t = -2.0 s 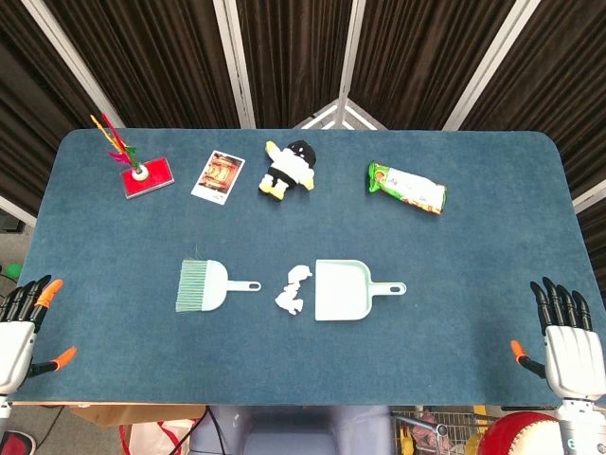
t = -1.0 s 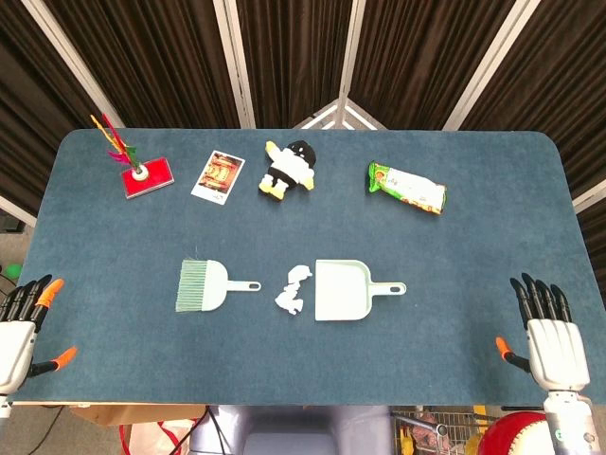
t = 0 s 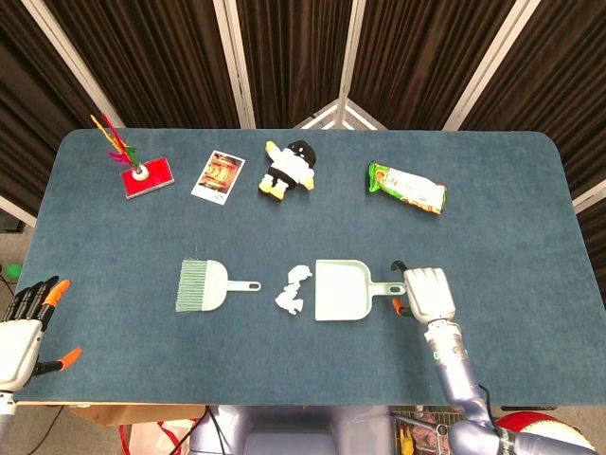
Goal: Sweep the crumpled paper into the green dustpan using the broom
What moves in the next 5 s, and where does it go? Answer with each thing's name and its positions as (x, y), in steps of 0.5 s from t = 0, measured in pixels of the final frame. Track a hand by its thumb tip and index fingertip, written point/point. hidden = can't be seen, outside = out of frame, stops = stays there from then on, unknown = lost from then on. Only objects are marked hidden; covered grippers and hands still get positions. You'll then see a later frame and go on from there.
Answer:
green hand broom: (210, 285) (210, 285) (210, 285) (210, 285) (210, 285) (210, 285) (210, 285) (210, 286) (246, 283) (293, 286) (333, 274)
green dustpan: (350, 289) (350, 289) (349, 292) (349, 292) (352, 290) (356, 288) (360, 286) (361, 290) (356, 288) (361, 286) (365, 284)
large crumpled white paper: (289, 300) (289, 300) (289, 300) (289, 300) (289, 300) (289, 300) (289, 300) (289, 300) (289, 300) (295, 303) (321, 297)
left robot hand: (80, 349)/(68, 281) (79, 350)/(67, 281) (81, 348)/(69, 281) (123, 300)/(118, 246) (176, 284)/(177, 248) (218, 291)/(220, 267) (241, 296)/(241, 278) (242, 291)/(242, 278) (272, 287)/(273, 272) (315, 290)/(316, 274) (356, 276)/(357, 260)
right robot hand: (395, 300)/(393, 267) (389, 298)/(388, 275) (387, 298)/(386, 281) (388, 296)/(387, 279) (392, 294)/(391, 277) (396, 293)/(395, 276) (400, 291)/(399, 274) (401, 294)/(400, 277) (397, 293)/(395, 276) (401, 291)/(400, 273) (406, 289)/(405, 272)

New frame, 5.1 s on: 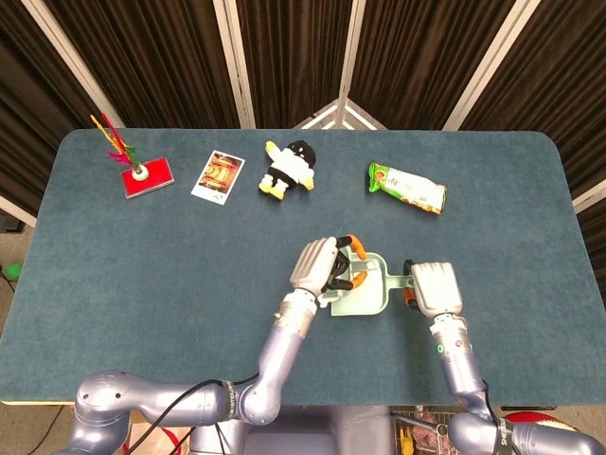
green hand broom: (341, 271) (323, 252) (302, 245) (299, 245) (296, 246) (293, 244) (296, 243) (308, 251) (319, 265) (315, 272) (316, 277)
green dustpan: (365, 283) (366, 283) (375, 271) (370, 272) (357, 282) (358, 281) (370, 268) (371, 267) (373, 269) stops
small crumpled white paper: hidden hidden (335, 249) (329, 251) (321, 253) (323, 251) (326, 247) (325, 249) (328, 250) (326, 249) (323, 247)
large crumpled white paper: (328, 295) (328, 289) (332, 282) (332, 282) (324, 289) (320, 292) (322, 287) (323, 287) (326, 288) stops
left robot hand: (365, 273)/(365, 257) (339, 252)/(338, 237) (316, 245)/(315, 230) (313, 245)/(312, 231) (309, 245)/(308, 230) (306, 243)/(305, 228) (308, 242)/(307, 227) (319, 251)/(318, 236) (330, 264)/(329, 249) (327, 270)/(326, 256) (331, 275)/(330, 262)
right robot hand: (407, 289)/(406, 272) (407, 288)/(406, 271) (415, 279)/(415, 262) (409, 279)/(409, 263) (397, 287)/(396, 271) (398, 285)/(397, 269) (409, 274)/(408, 257) (410, 273)/(409, 257) (412, 275)/(411, 259) stops

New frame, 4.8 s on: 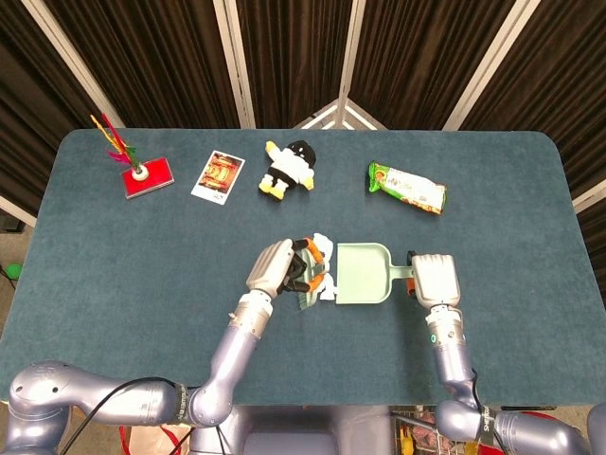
green hand broom: (309, 277) (326, 278) (346, 261) (336, 250) (318, 247) (327, 262) (355, 269) (374, 267) (338, 249) (321, 243) (309, 240)
green dustpan: (370, 273) (371, 272) (374, 271) (378, 267) (371, 267) (373, 268) (375, 270) (375, 271) (371, 272) (364, 269) (353, 272)
small crumpled white paper: (323, 247) (323, 246) hidden hidden hidden (329, 251) hidden (331, 256) (331, 256) (326, 259) (317, 266)
large crumpled white paper: (326, 287) (334, 284) (350, 274) (356, 266) (347, 266) (352, 268) (364, 268) (376, 268) (372, 268) (363, 266) (351, 270)
left robot hand: (323, 275)/(322, 262) (343, 276)/(342, 262) (360, 262)/(359, 246) (347, 250)/(344, 235) (331, 251)/(331, 236) (344, 264)/(343, 249) (373, 272)/(372, 257) (385, 274)/(383, 258) (348, 251)/(345, 236) (329, 244)/(326, 229) (317, 242)/(314, 227)
right robot hand: (410, 279)/(410, 263) (411, 279)/(411, 263) (414, 278)/(414, 262) (418, 275)/(418, 259) (410, 274)/(410, 258) (414, 275)/(413, 259) (415, 276)/(415, 260) (415, 278)/(414, 261) (411, 277)/(411, 261) (403, 276)/(402, 260) (392, 278)/(391, 262)

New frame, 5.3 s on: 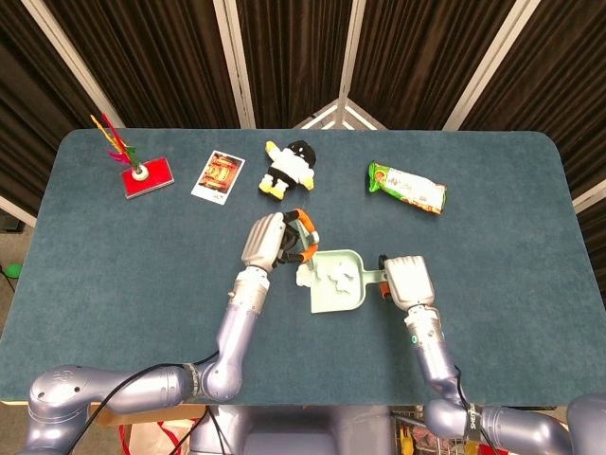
green hand broom: (308, 243) (304, 239) (283, 233) (271, 259) (296, 268) (329, 263) (337, 259) (325, 252) (271, 231) (218, 238) (216, 242)
green dustpan: (345, 280) (346, 282) (336, 290) (337, 292) (336, 293) (340, 291) (343, 290) (349, 289) stops
small crumpled white paper: (307, 275) (303, 274) (296, 281) (296, 281) (303, 282) (332, 278) (333, 273) (318, 273) stops
large crumpled white paper: (342, 277) (343, 280) (333, 287) (334, 288) (332, 289) (344, 290) (350, 292) stops
left robot hand: (316, 246)/(313, 230) (310, 241)/(307, 226) (287, 233)/(283, 217) (276, 255)/(274, 238) (301, 271)/(302, 253) (336, 269)/(336, 252) (344, 263)/(342, 246) (329, 253)/(325, 236) (273, 230)/(267, 213) (219, 242)/(218, 226) (213, 269)/(214, 211)
right robot hand: (383, 283)/(382, 267) (383, 285)/(383, 269) (374, 292)/(372, 276) (375, 294)/(373, 278) (374, 295)/(372, 279) (378, 293)/(376, 276) (382, 292)/(380, 275) (388, 293)/(386, 270) (401, 293)/(396, 251) (417, 291)/(411, 246) (426, 289)/(421, 245)

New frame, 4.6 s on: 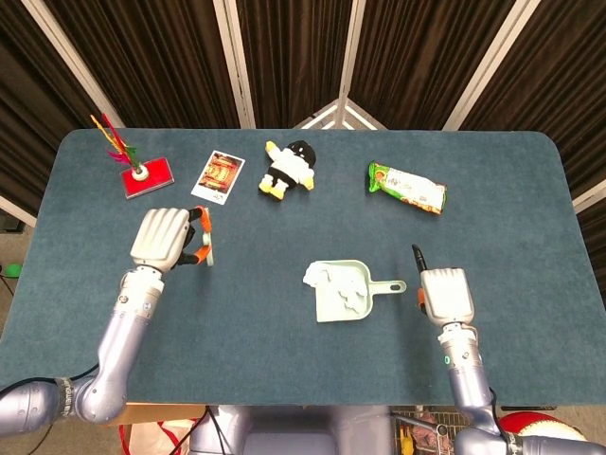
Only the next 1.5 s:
green hand broom: (207, 241) (218, 243) (224, 237) (224, 237)
left robot hand: (209, 246)/(209, 230) (214, 275)/(215, 207) (172, 298)/(168, 227) (99, 354)/(97, 285)
right robot hand: (420, 290)/(414, 246) (428, 289)/(422, 245) (454, 302)/(450, 254) (497, 346)/(508, 285)

